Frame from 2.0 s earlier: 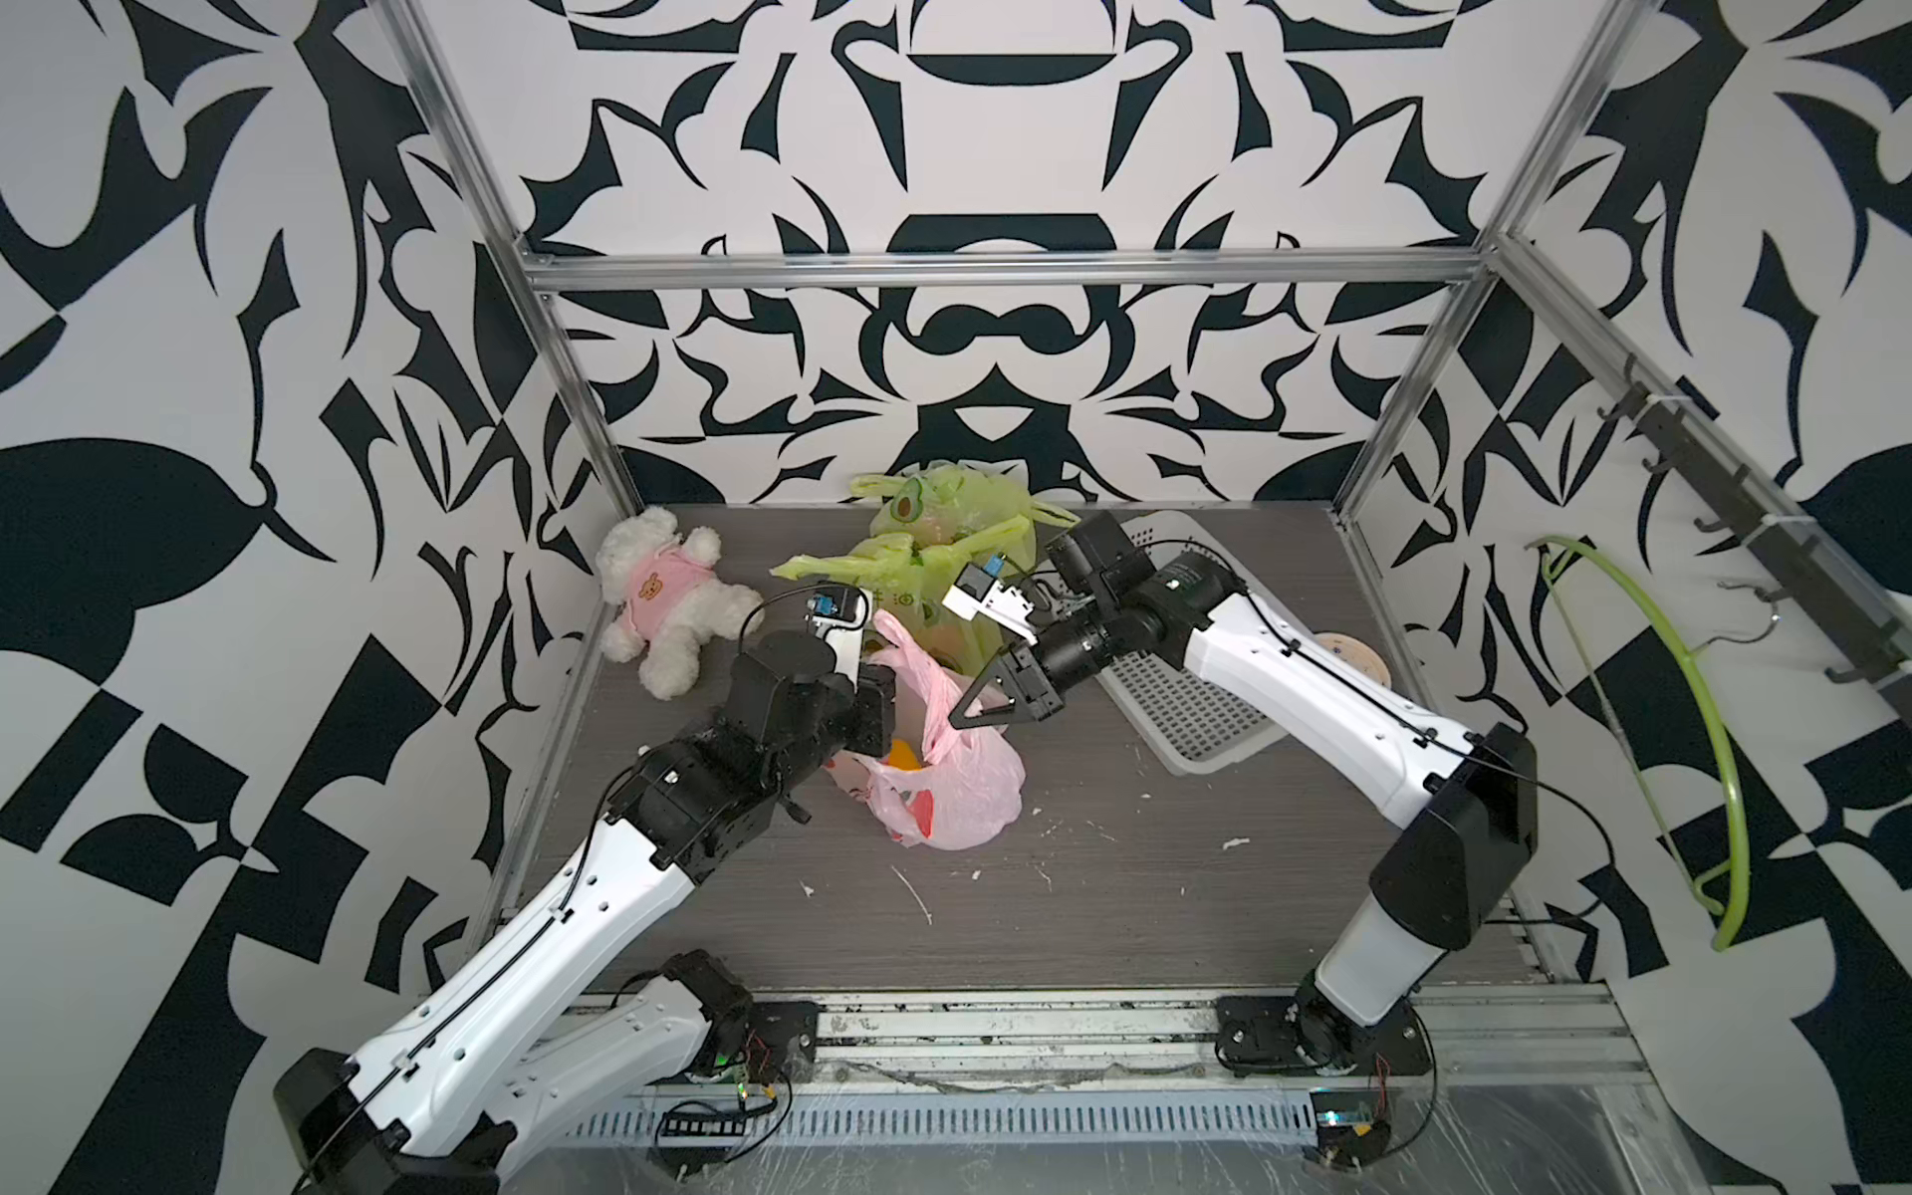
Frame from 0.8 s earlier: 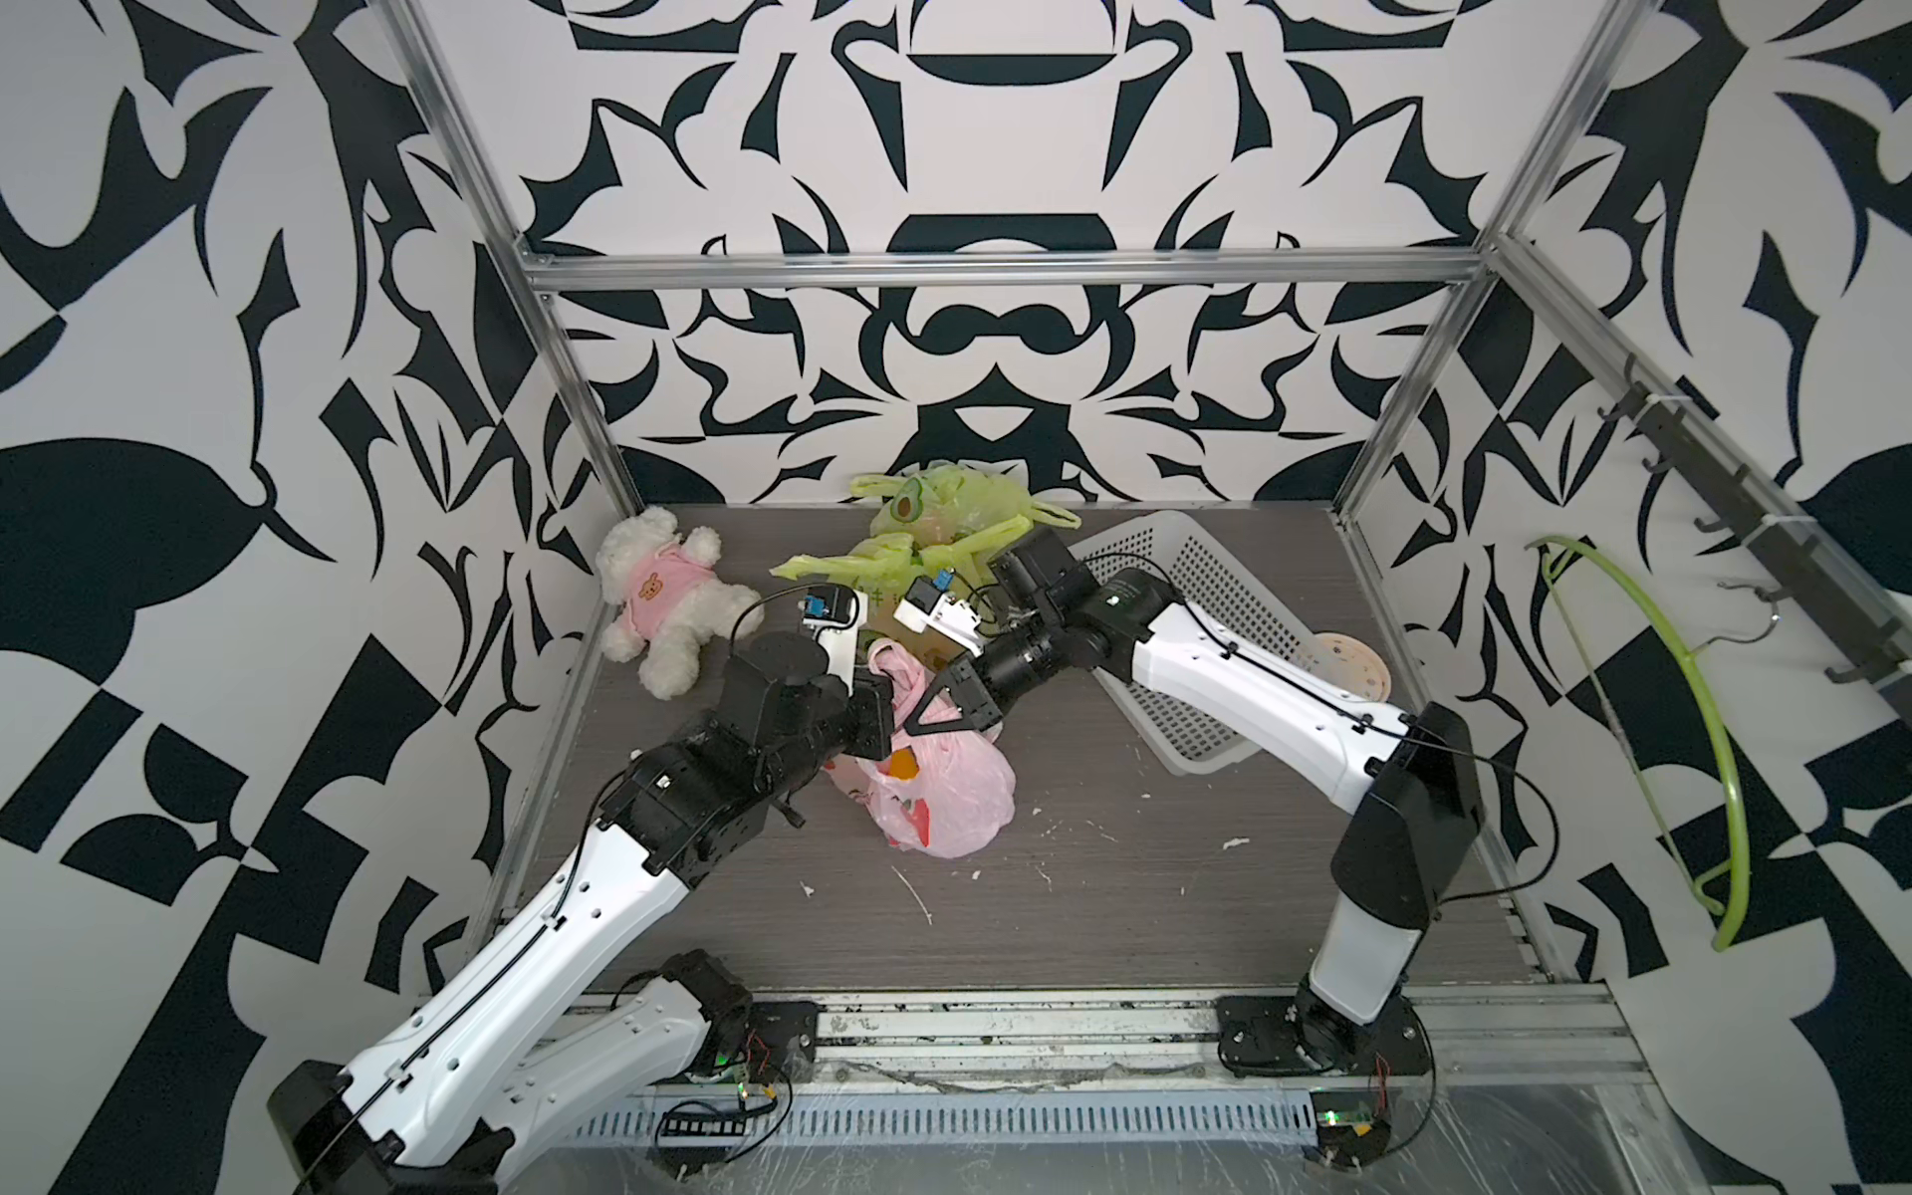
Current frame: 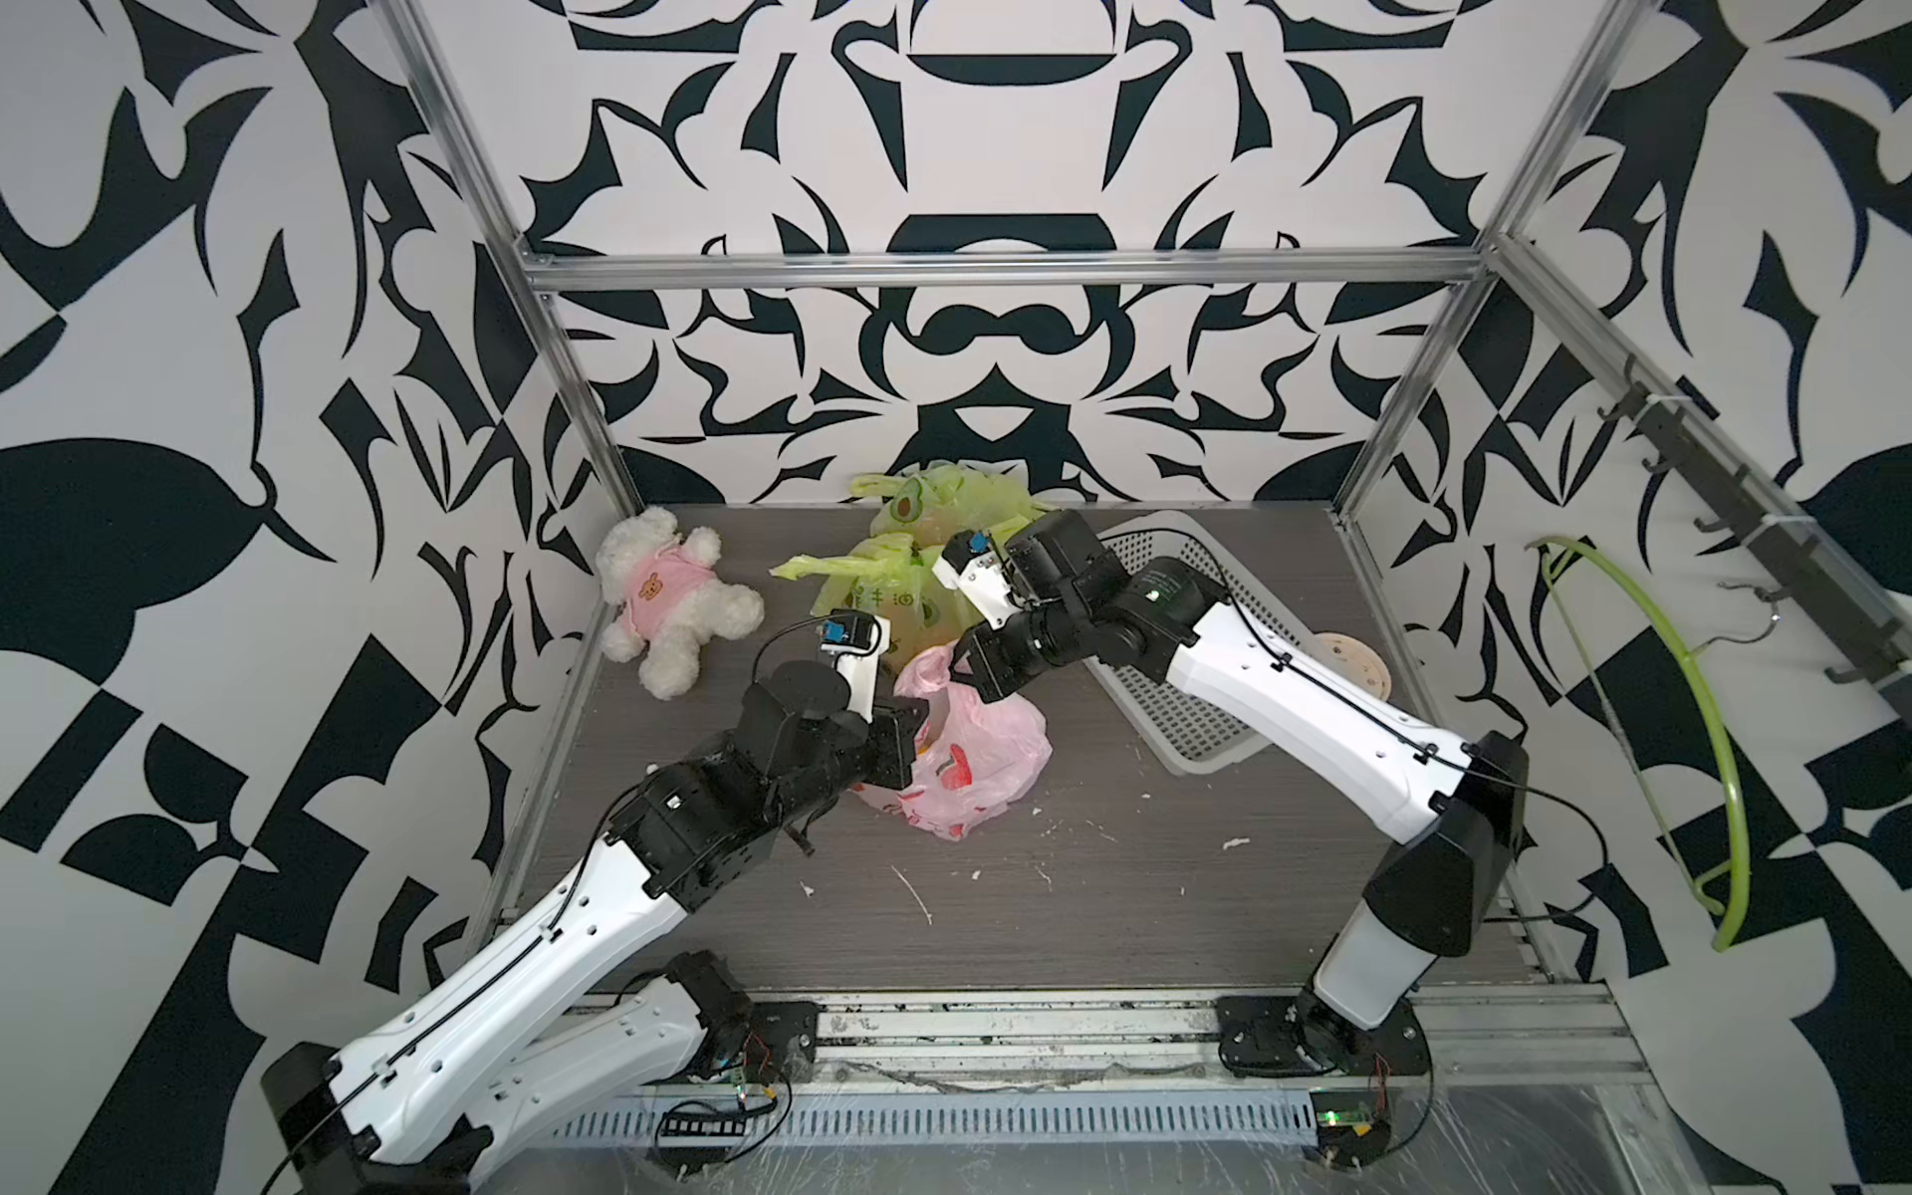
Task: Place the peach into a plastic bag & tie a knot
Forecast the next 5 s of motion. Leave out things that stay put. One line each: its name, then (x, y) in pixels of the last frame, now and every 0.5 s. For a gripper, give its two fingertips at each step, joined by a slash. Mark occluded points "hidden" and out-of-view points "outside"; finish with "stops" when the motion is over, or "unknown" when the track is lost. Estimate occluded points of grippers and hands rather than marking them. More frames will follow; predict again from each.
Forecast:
pink plastic bag: (962, 750) (975, 747) (977, 748) (980, 737) (989, 705) (966, 658) (948, 661) (962, 665) (966, 682) (966, 700) (983, 697)
left gripper: (923, 708)/(923, 720) (928, 703)/(928, 715) (927, 707)/(927, 719) (938, 708)/(938, 720) (962, 699)/(962, 711) (901, 703)/(928, 725) (827, 689)/(881, 701) (905, 685)/(926, 707) (896, 682)/(908, 699) (888, 685)/(899, 698) (930, 689)/(938, 698)
right gripper: (950, 666)/(956, 678) (958, 657)/(964, 669) (963, 649)/(969, 661) (969, 638)/(974, 651) (980, 621)/(983, 636) (995, 569)/(995, 591) (1001, 547)/(1001, 579) (1003, 559)/(1003, 589) (1002, 581)/(1001, 613) (1008, 591)/(1006, 620) (1017, 579)/(1017, 606)

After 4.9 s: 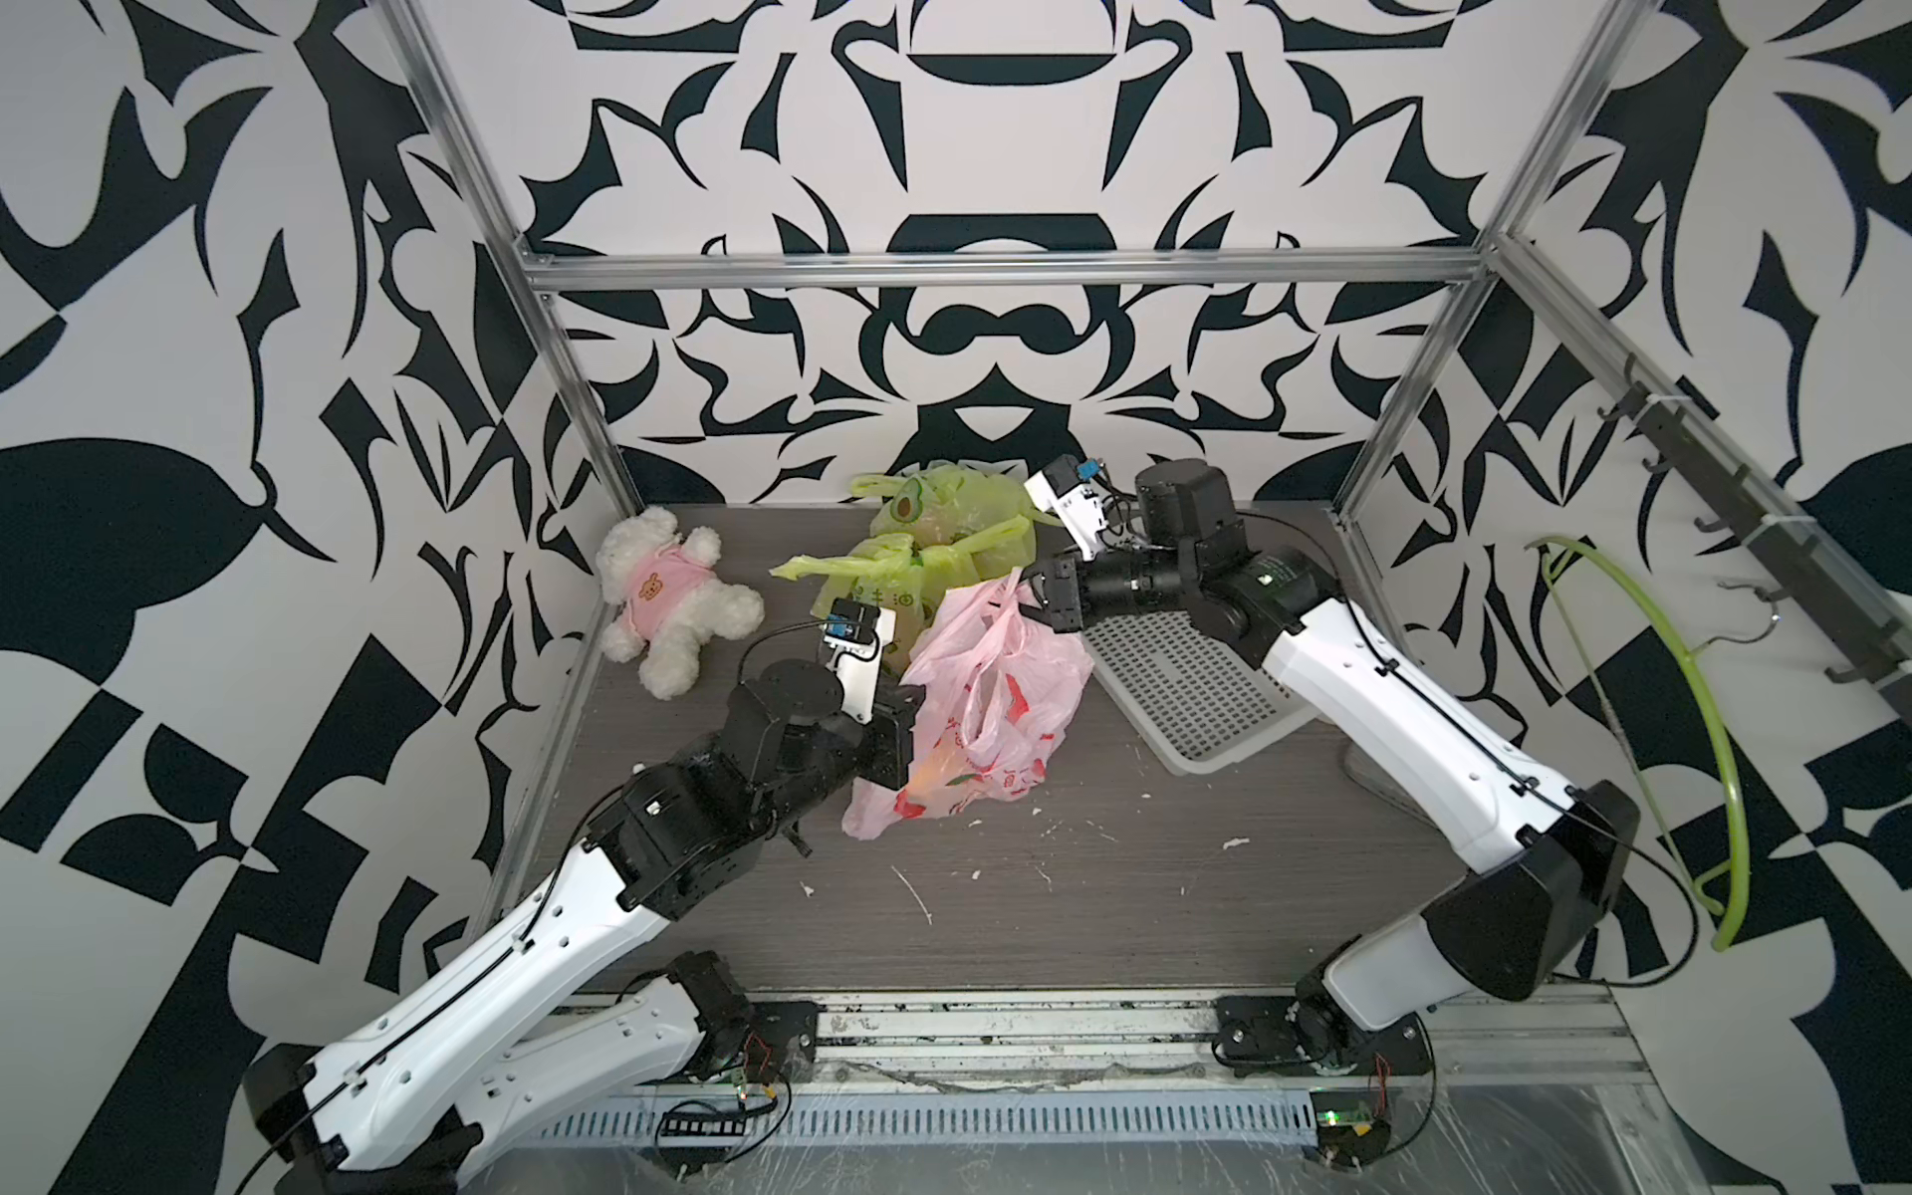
pink plastic bag: (977, 702) (1001, 684) (1003, 683) (946, 661) (930, 641) (932, 649) (935, 657) (942, 656) (944, 657) (944, 665) (949, 682)
left gripper: (914, 687)/(923, 696) (975, 695)/(980, 704) (996, 698)/(1000, 707) (947, 693)/(953, 701) (918, 667)/(925, 679) (893, 609)/(905, 637) (868, 551)/(886, 594) (894, 535)/(905, 561) (921, 532)/(928, 545) (929, 544)/(934, 555) (936, 566)/(938, 575)
right gripper: (1019, 583)/(1019, 609) (1013, 570)/(1013, 595) (993, 566)/(994, 590) (973, 562)/(976, 583) (970, 562)/(973, 583) (979, 550)/(982, 573) (988, 539)/(991, 562) (992, 536)/(995, 559) (992, 538)/(995, 559) (990, 544)/(993, 566) (989, 559)/(992, 584)

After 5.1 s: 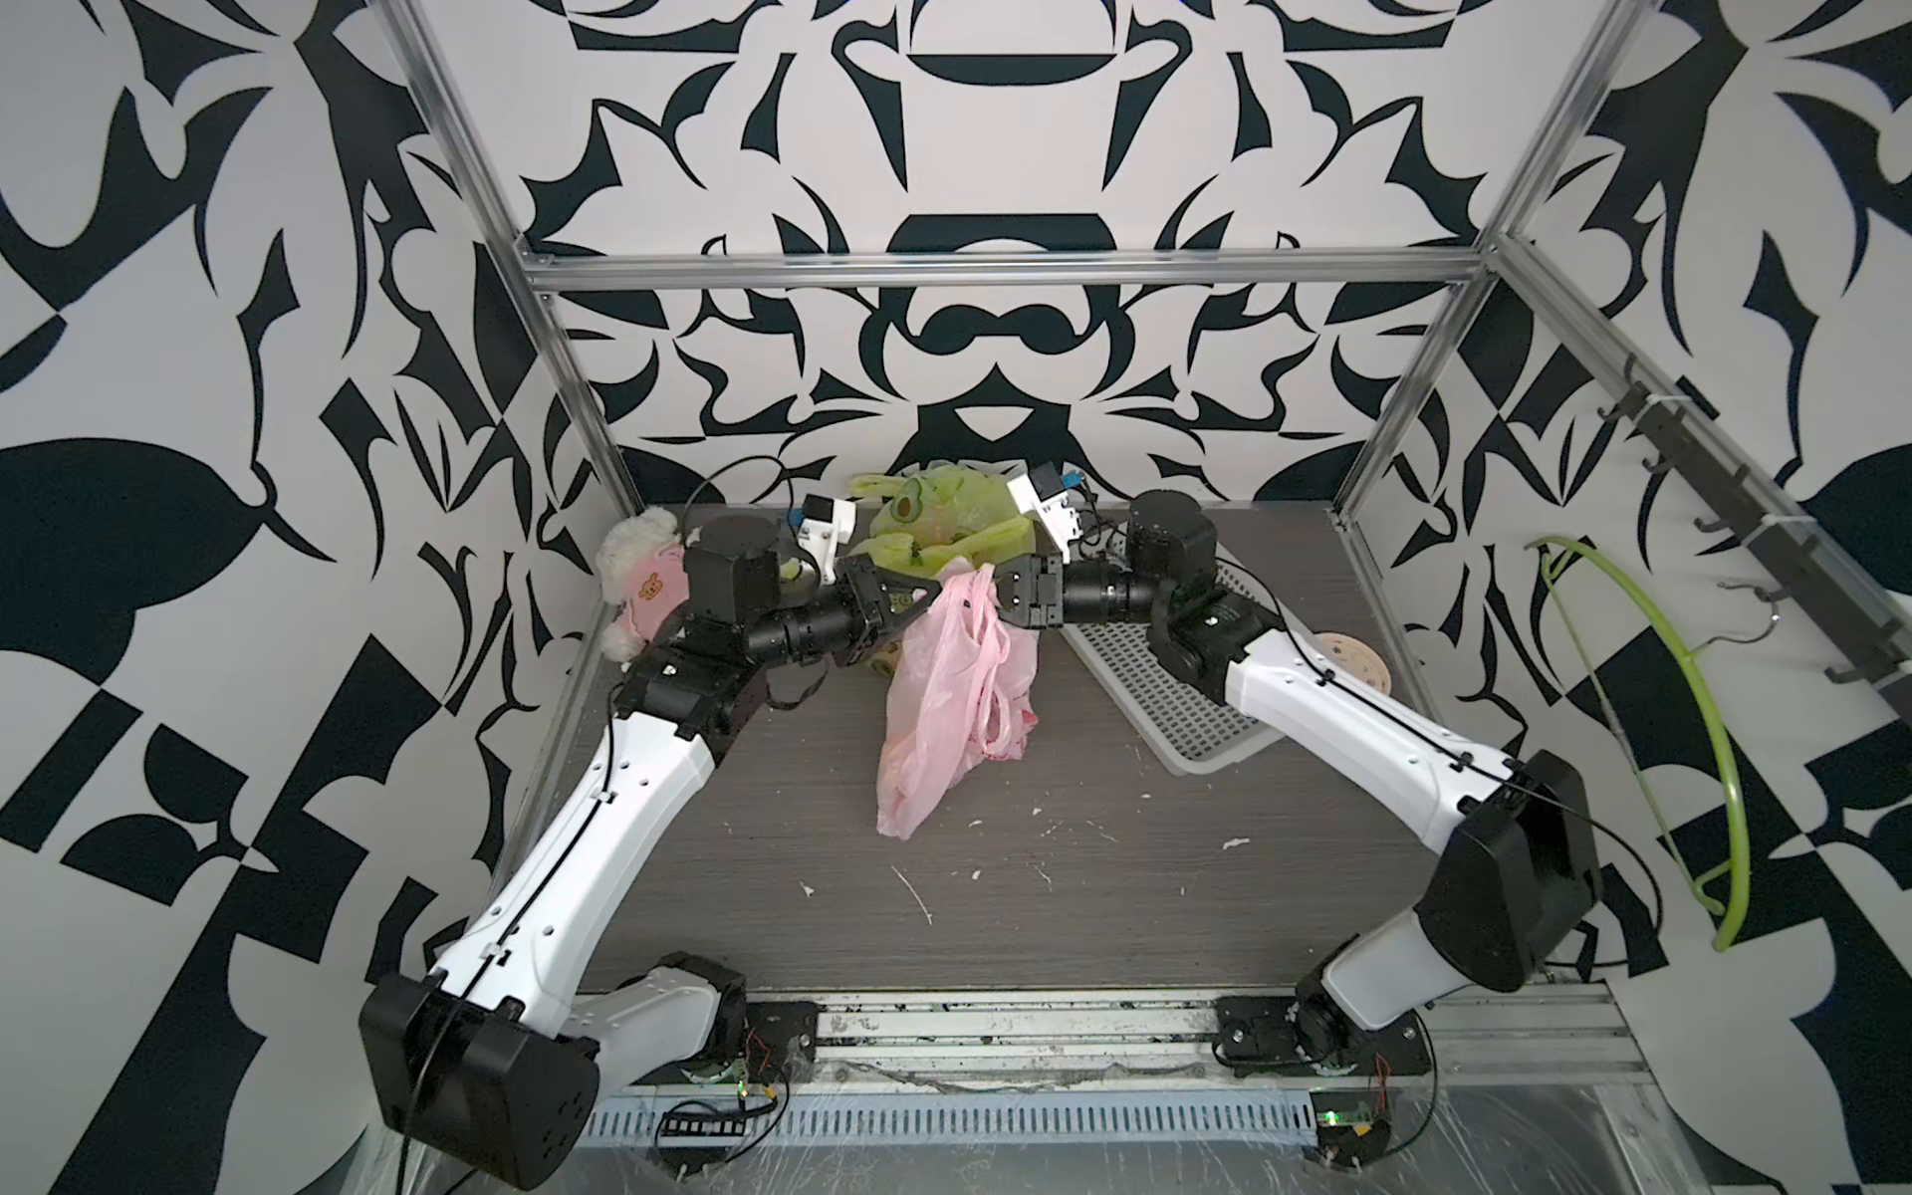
pink plastic bag: (956, 696) (969, 762) (972, 756) (974, 756) (974, 756) (971, 755) (969, 751) (958, 733) (947, 694) (906, 750) (842, 777)
left gripper: (938, 583)/(938, 592) (938, 638)/(938, 647) (939, 630)/(939, 639) (943, 628)/(943, 637) (944, 627)/(944, 636) (944, 627)/(944, 636) (939, 625)/(939, 634) (901, 605)/(901, 614) (850, 571)/(850, 580) (817, 556)/(831, 590) (750, 597)/(786, 597)
right gripper: (989, 574)/(992, 600) (987, 651)/(992, 671) (1006, 664)/(1009, 675) (987, 683)/(990, 693) (978, 689)/(981, 698) (965, 697)/(968, 707) (969, 682)/(970, 701) (990, 686)/(993, 695) (1067, 696)/(1070, 708) (1093, 666)/(1115, 706) (1168, 592)/(1162, 633)

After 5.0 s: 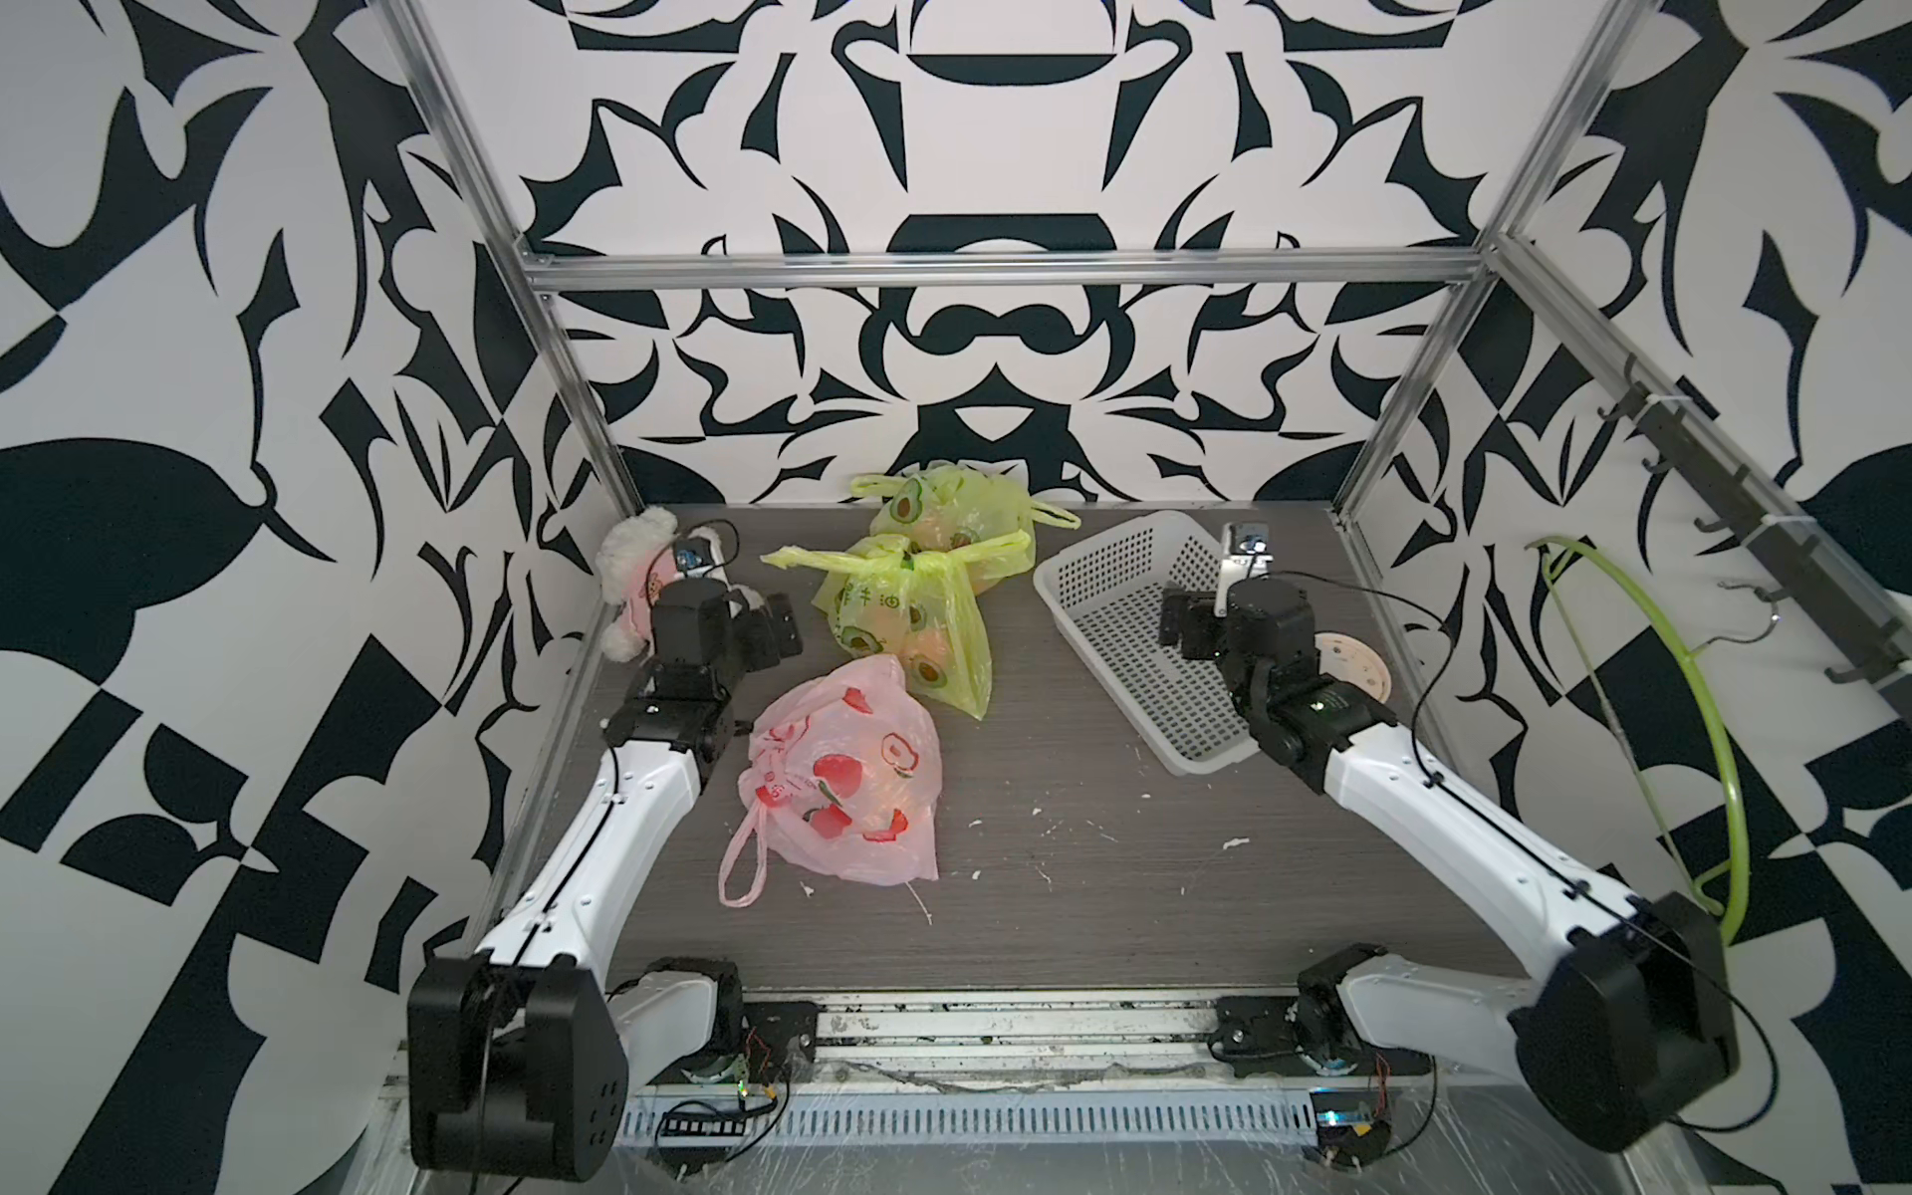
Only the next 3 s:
white perforated basket: (1177, 642) (1183, 645) (1186, 652) (1182, 653) (1175, 647) (1156, 639) (1132, 633)
left gripper: (750, 597)/(786, 597) (730, 673)/(769, 670) (708, 681)/(750, 678) stops
right gripper: (1168, 592)/(1162, 633) (1238, 639)/(1232, 678) (1266, 626)/(1254, 666) (1280, 643)/(1266, 685) (1267, 667)/(1255, 710) (1243, 654)/(1231, 702) (1219, 663)/(1210, 708)

